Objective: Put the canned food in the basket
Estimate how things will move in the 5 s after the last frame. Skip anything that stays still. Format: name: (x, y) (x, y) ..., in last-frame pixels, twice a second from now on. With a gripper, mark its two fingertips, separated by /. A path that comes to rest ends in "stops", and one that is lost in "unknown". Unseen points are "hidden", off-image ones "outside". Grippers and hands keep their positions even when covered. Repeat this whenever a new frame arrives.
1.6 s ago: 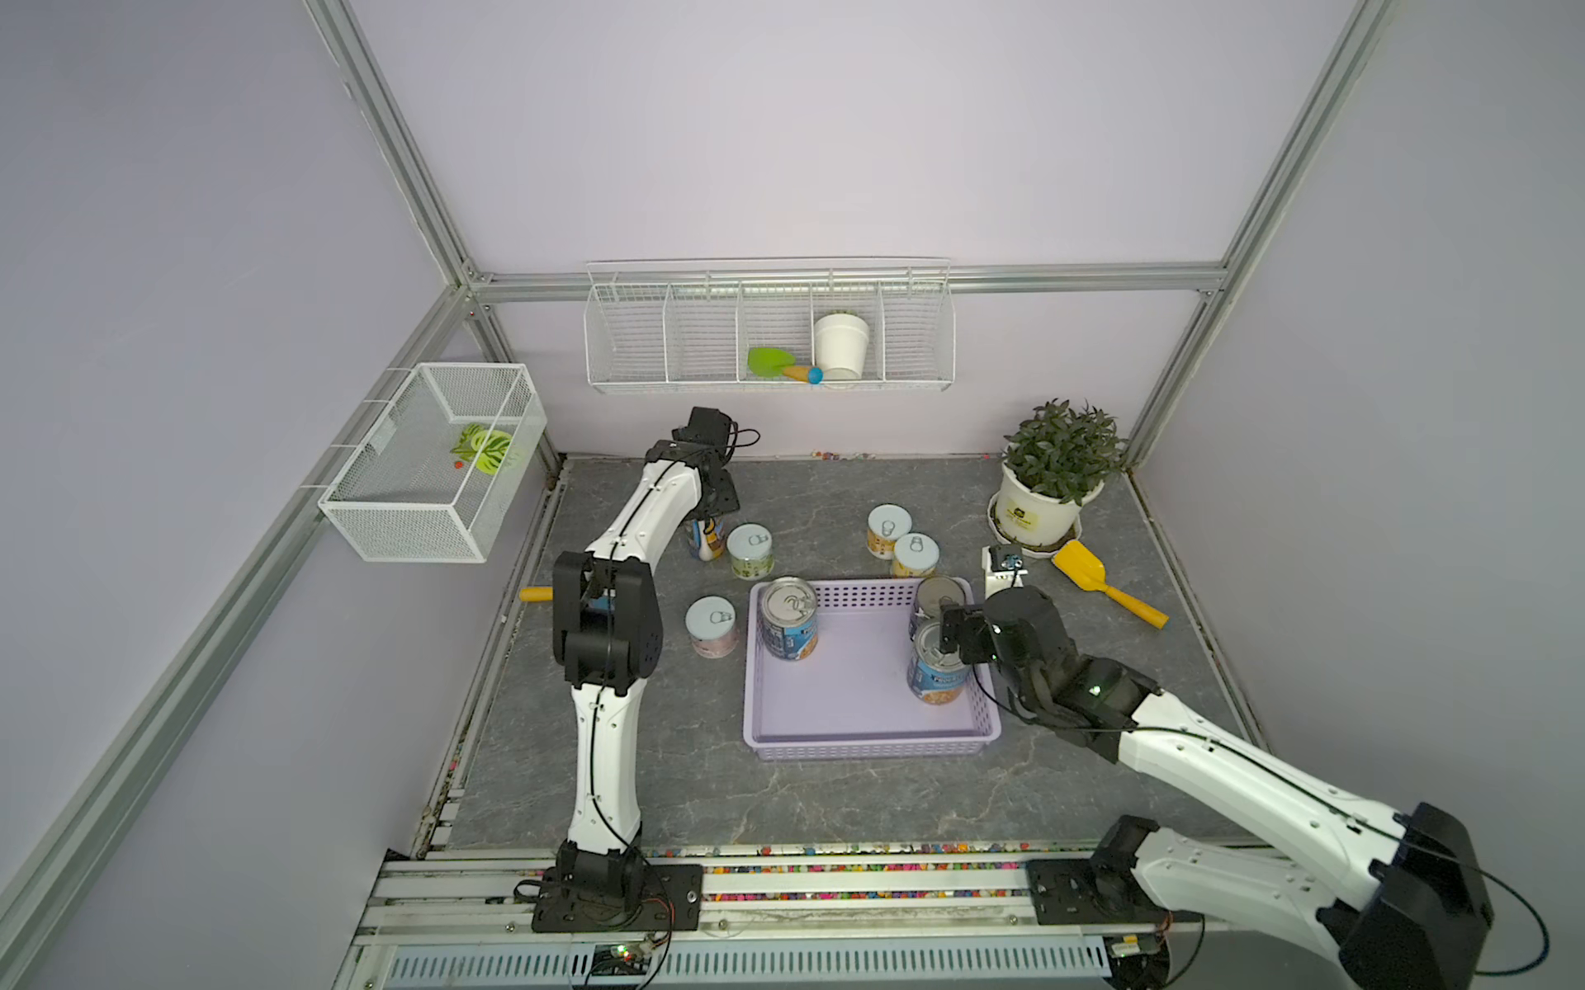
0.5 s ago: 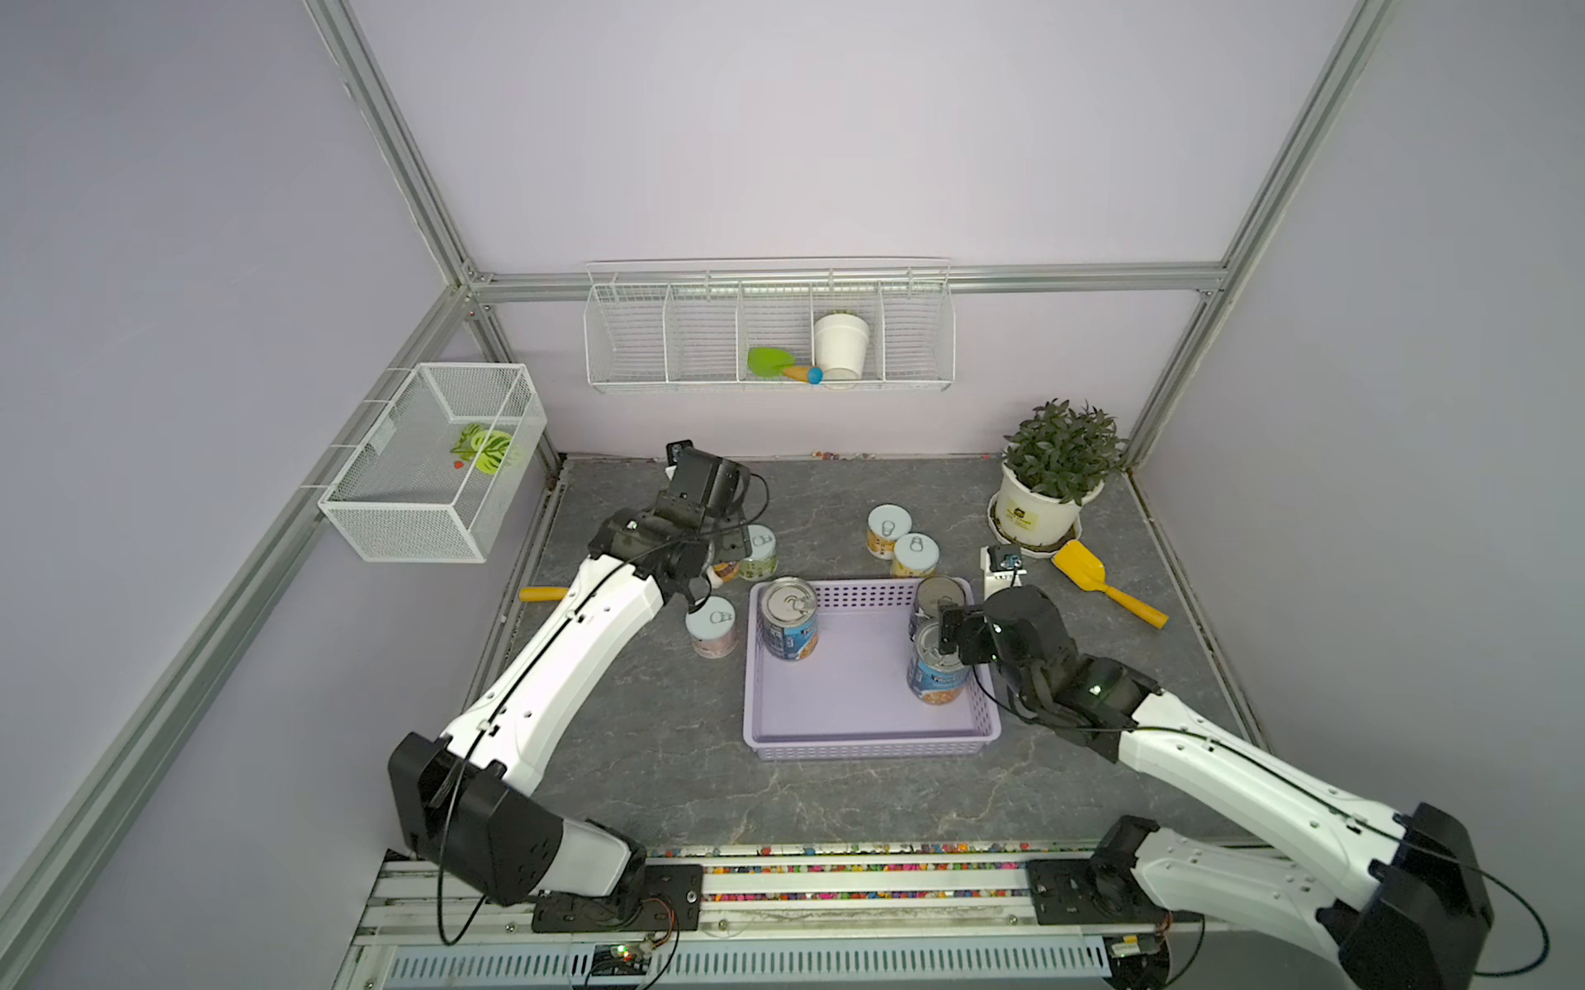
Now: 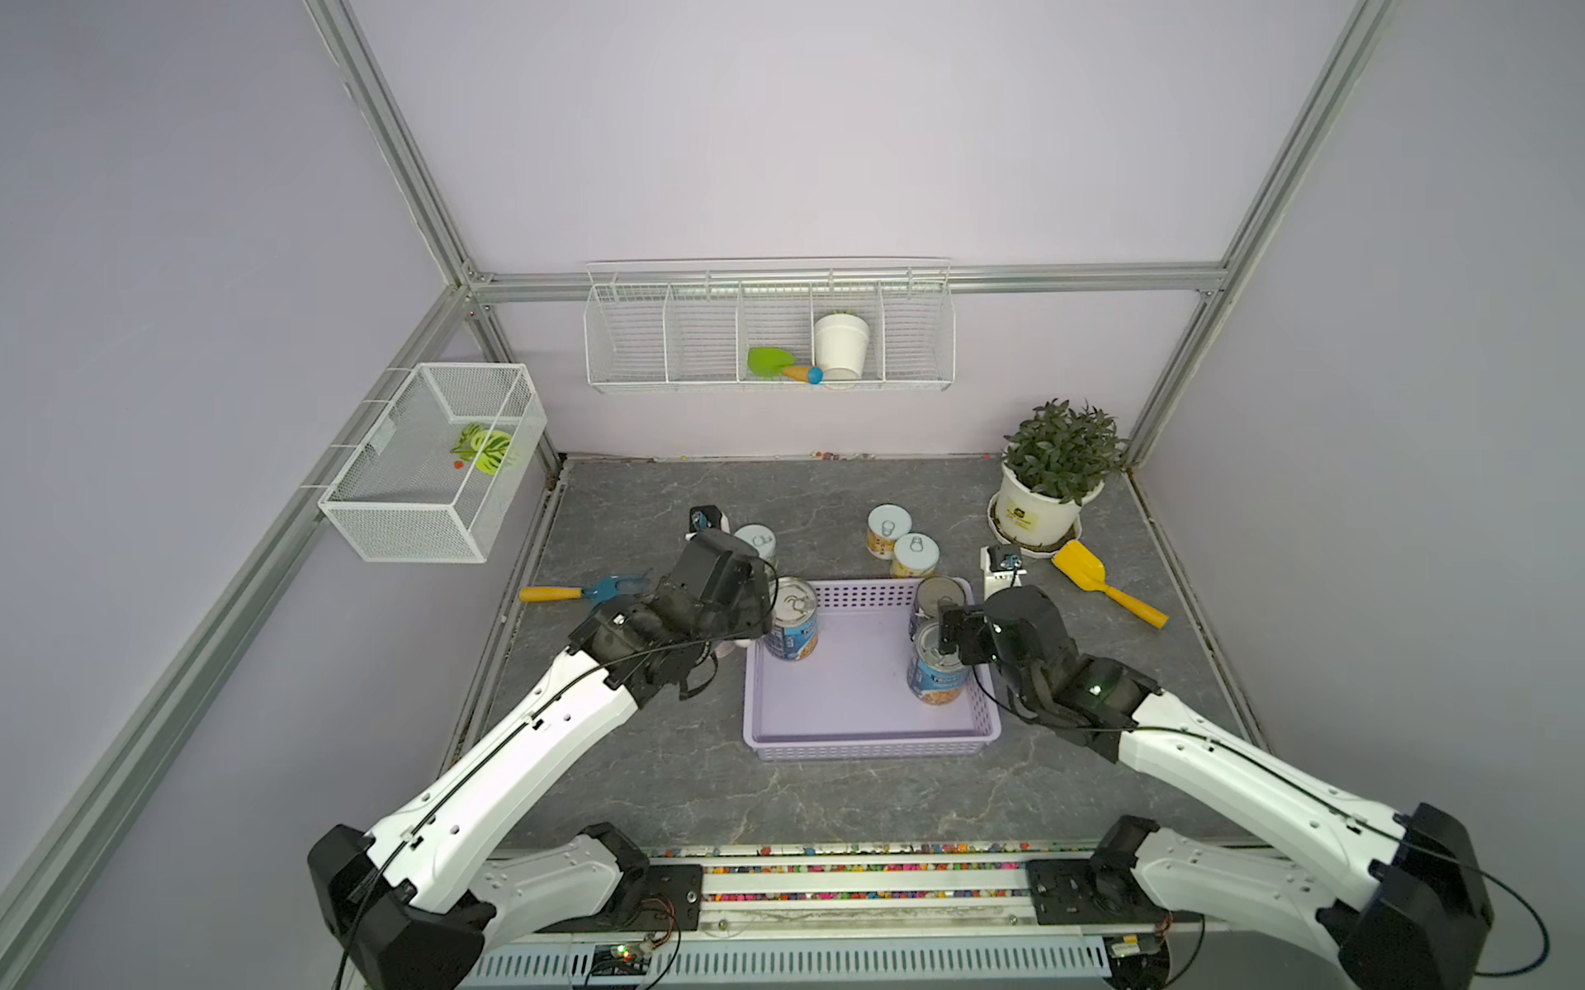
tall yellow can: (750, 616) (768, 626) (785, 635) (799, 650) (792, 664) (790, 664) (787, 659) (783, 656) stops
robot's left gripper: (712, 595)/(762, 591) (724, 609)/(773, 606) (739, 610)/(788, 608) (757, 627)/(805, 628) (760, 637)/(807, 639) (761, 641)/(806, 642) (758, 639)/(803, 639) (750, 625)/(803, 623) (702, 630)/(771, 621) (630, 576)/(691, 545) (622, 567)/(681, 536)
robot's right gripper: (941, 601)/(1006, 597) (941, 601)/(1006, 597) (939, 603)/(1004, 598) (938, 602)/(1003, 598) (937, 603)/(1001, 598) (936, 603)/(1000, 598) (934, 603)/(998, 599) (933, 598)/(997, 594) (935, 581)/(999, 581) (953, 502)/(1015, 512) (957, 502)/(1015, 514)

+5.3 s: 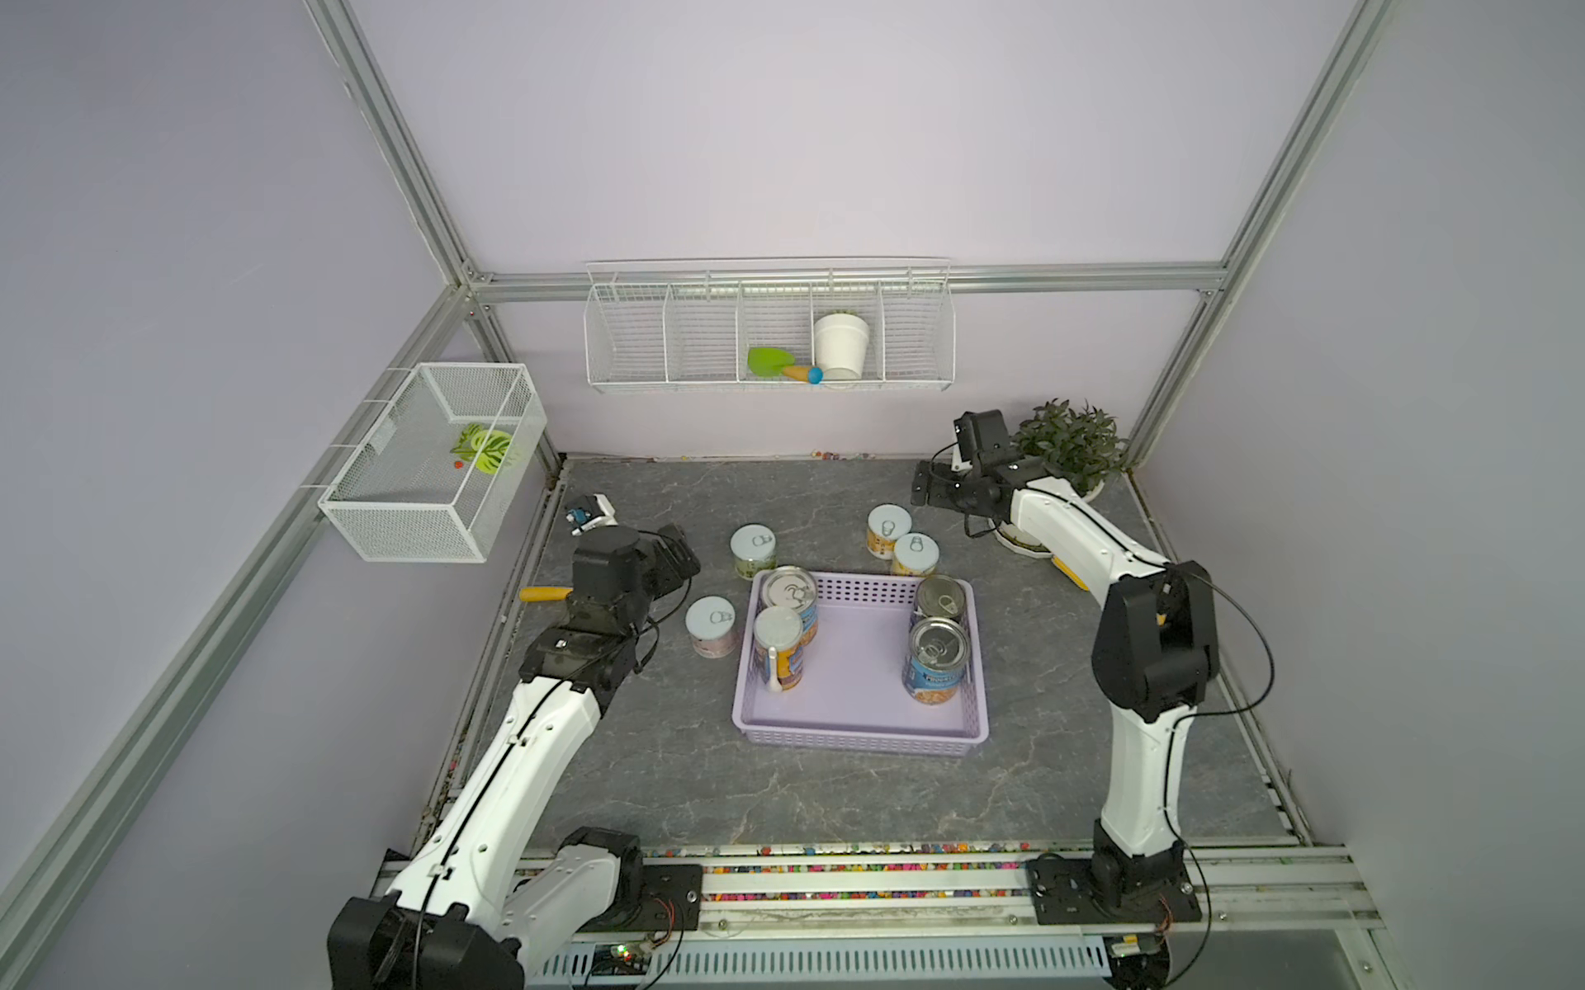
short yellow can: (914, 557) (914, 557) (914, 557) (914, 557) (916, 554) (926, 537) (928, 577) (930, 617) (928, 652) (909, 671) (891, 690)
robot's right gripper: (916, 481)/(968, 492) (898, 517)/(948, 521) (887, 535)/(938, 531) (891, 560)/(939, 552) (896, 557)/(936, 551) (909, 528)/(951, 523) (928, 518)/(975, 512) (937, 573)/(989, 559) (916, 671)/(963, 649) (877, 702)/(921, 673) (865, 723)/(907, 693)

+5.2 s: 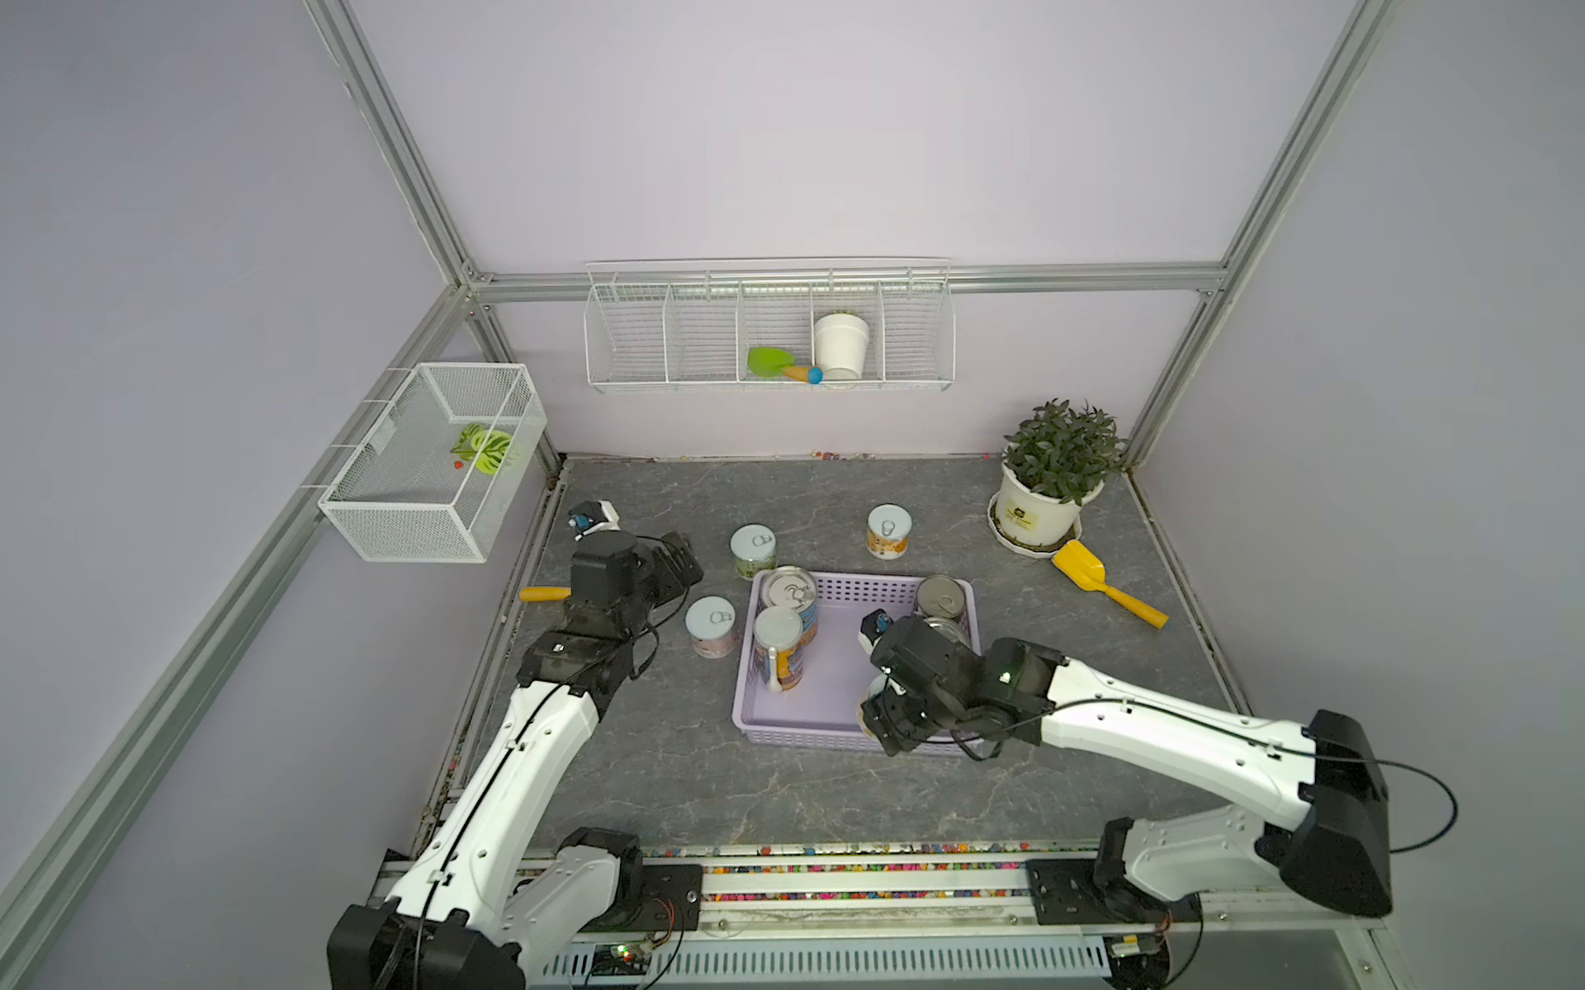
short yellow can: (884, 698) (884, 695) hidden hidden hidden hidden hidden (948, 715) stops
robot's left gripper: (629, 570)/(686, 539) (630, 571)/(687, 540) (632, 571)/(689, 541) (632, 572)/(689, 541) (633, 572)/(690, 542) (634, 572)/(690, 542) (635, 573)/(692, 543) (636, 576)/(692, 546) (651, 590)/(705, 559) (686, 635)/(741, 609) (686, 643)/(742, 618)
robot's right gripper: (866, 718)/(910, 691) (864, 704)/(909, 682) (873, 692)/(919, 670) (892, 714)/(937, 693) (899, 714)/(945, 698) (909, 712)/(959, 701) (917, 709)/(980, 693) (931, 674)/(1000, 657) (959, 628)/(1030, 623) (952, 634)/(1019, 630) (946, 638)/(1011, 632)

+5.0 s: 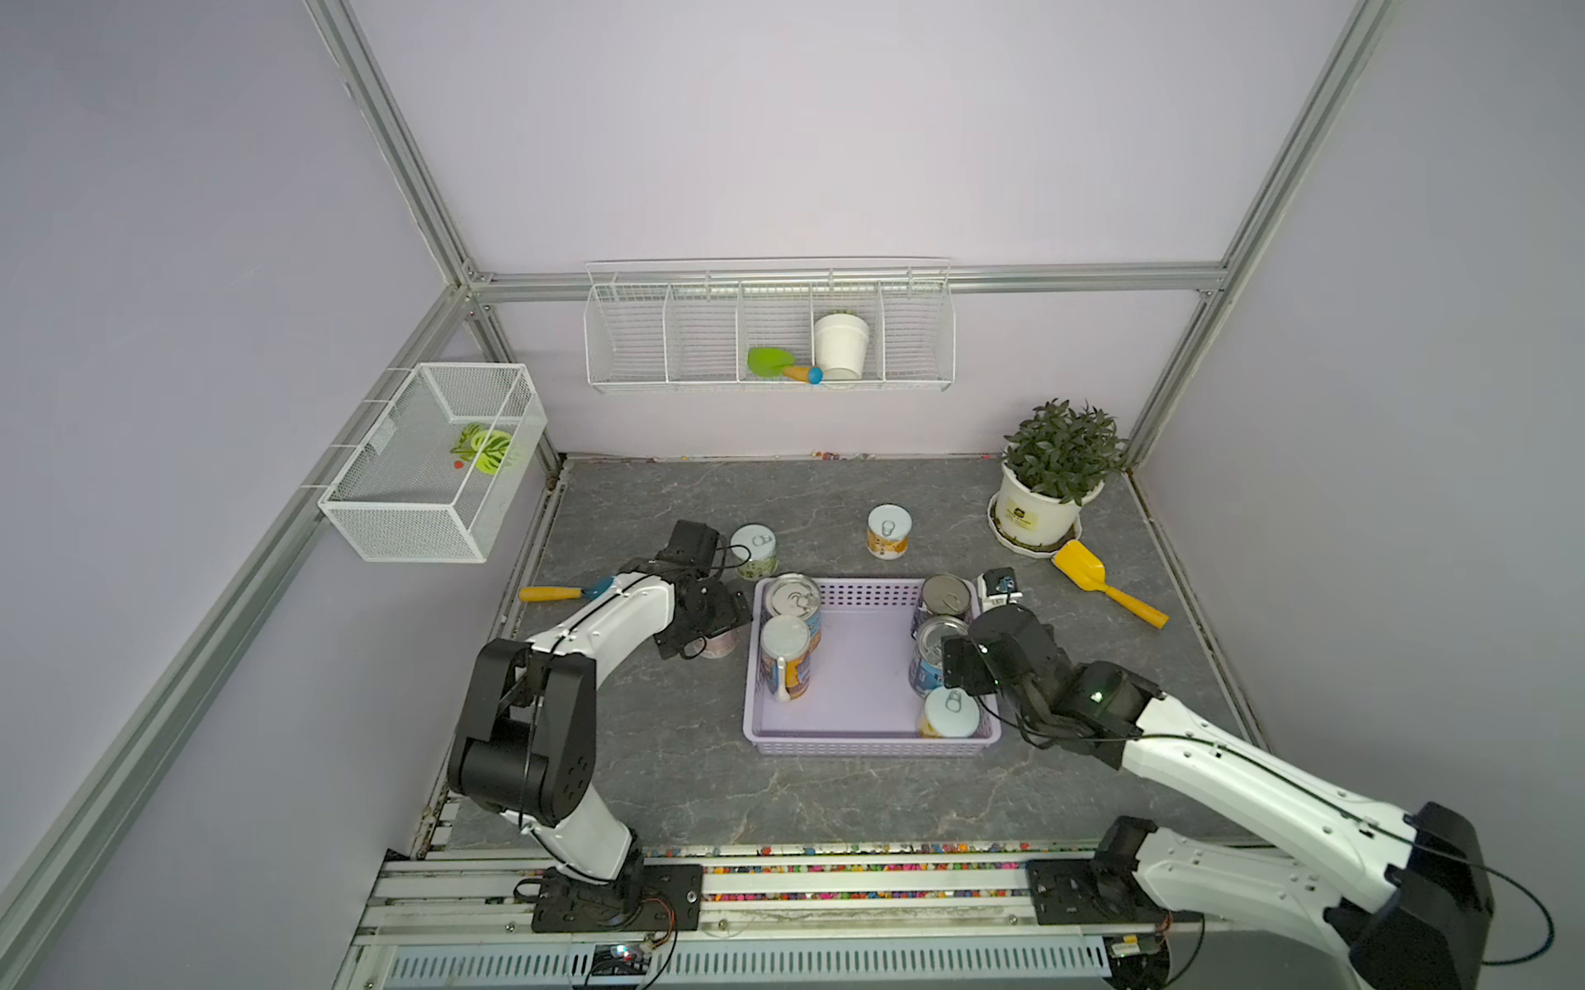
short pink can: (711, 626) (706, 629) (700, 622) (703, 613) (726, 612) (772, 640) (801, 672) (802, 695) stops
robot's left gripper: (686, 643)/(742, 618) (683, 637)/(728, 618) (672, 630)/(718, 611) (662, 618)/(712, 597) (693, 612)/(746, 599) (735, 641)/(788, 641) (767, 662)/(818, 669) (775, 689)/(825, 695) stops

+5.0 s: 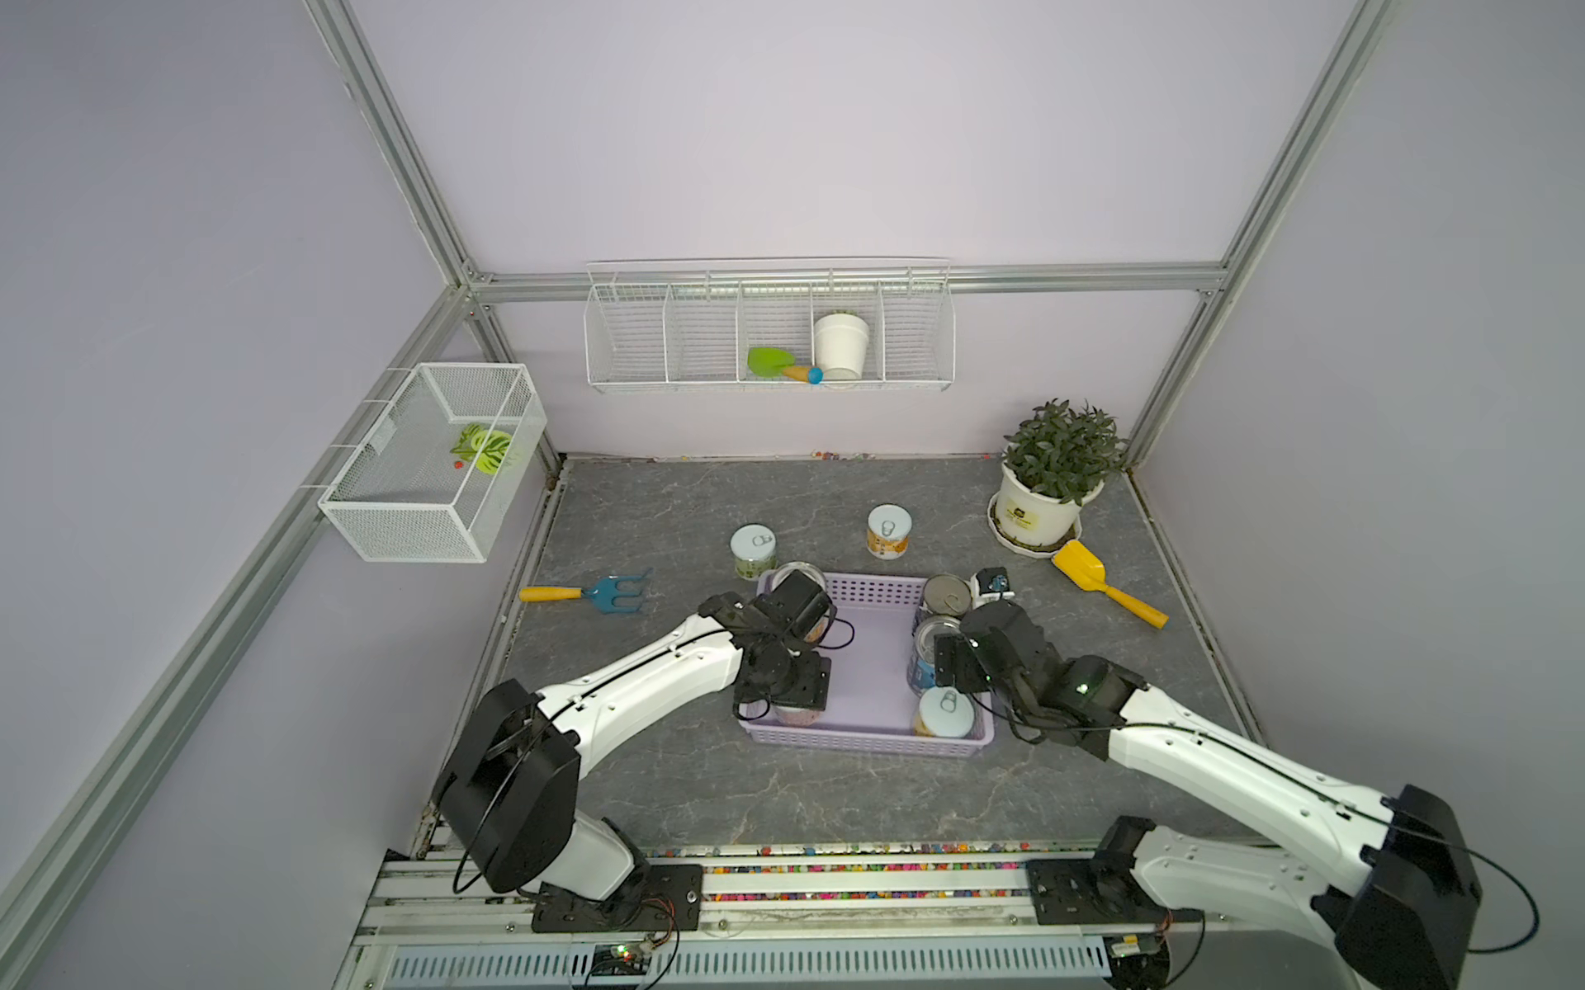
robot's left gripper: (770, 695)/(820, 699) (779, 689)/(829, 694) (785, 686)/(838, 691) (764, 694)/(818, 699) (752, 691)/(818, 696) (735, 667)/(806, 666) (671, 632)/(733, 604) (614, 649)/(669, 607) stops
robot's right gripper: (937, 639)/(1002, 636) (937, 639)/(1001, 636) (936, 640)/(1001, 637) (936, 640)/(1001, 637) (936, 641)/(1000, 637) (941, 618)/(1007, 615) (911, 487)/(975, 487) (887, 495)/(943, 492) (864, 493)/(915, 491) (860, 510)/(910, 507) (864, 516)/(914, 512)

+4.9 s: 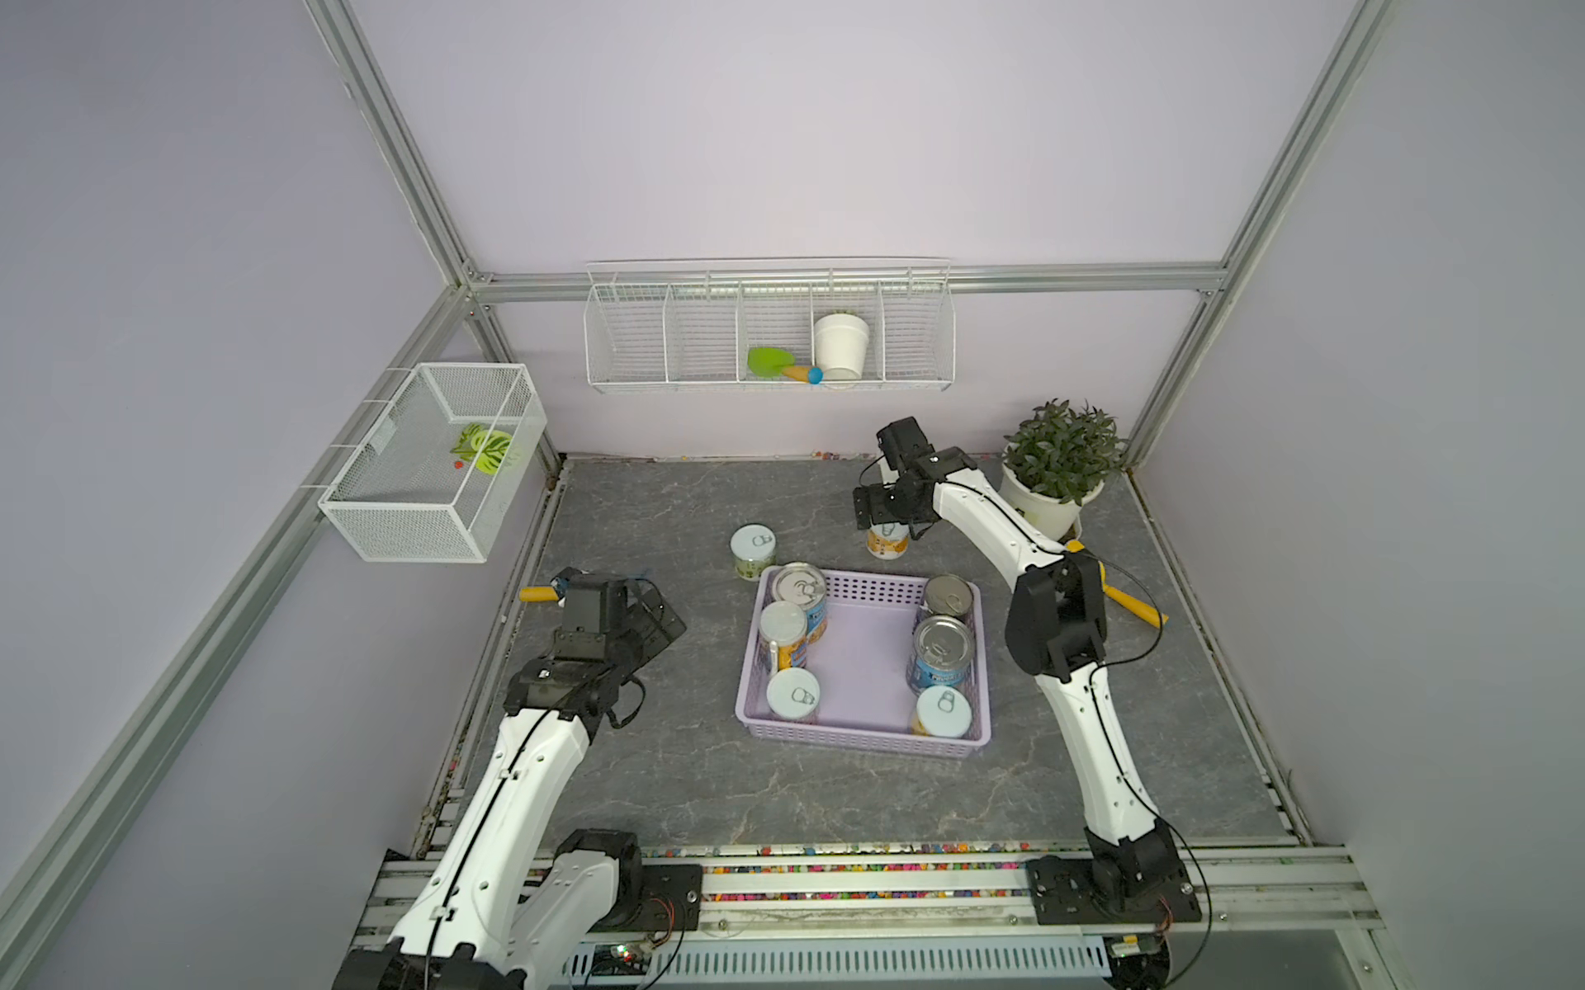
short orange can: (889, 530) (889, 530) (889, 530) (889, 530) (894, 517) (896, 584) (889, 641) (882, 681) hidden hidden hidden
robot's left gripper: (616, 653)/(669, 610) (617, 653)/(670, 610) (618, 652)/(670, 609) (618, 652)/(670, 609) (629, 644)/(680, 603) (645, 614)/(690, 571) (664, 579)/(709, 539) (685, 569)/(733, 535) stops
robot's right gripper: (862, 510)/(912, 507) (867, 528)/(915, 524) (869, 526)/(908, 522) (868, 526)/(909, 521) (874, 511)/(918, 504) (878, 581)/(926, 564) (859, 673)/(905, 643) (862, 706)/(906, 679) (858, 713)/(903, 690) (844, 703)/(889, 684) (848, 699)/(893, 683)

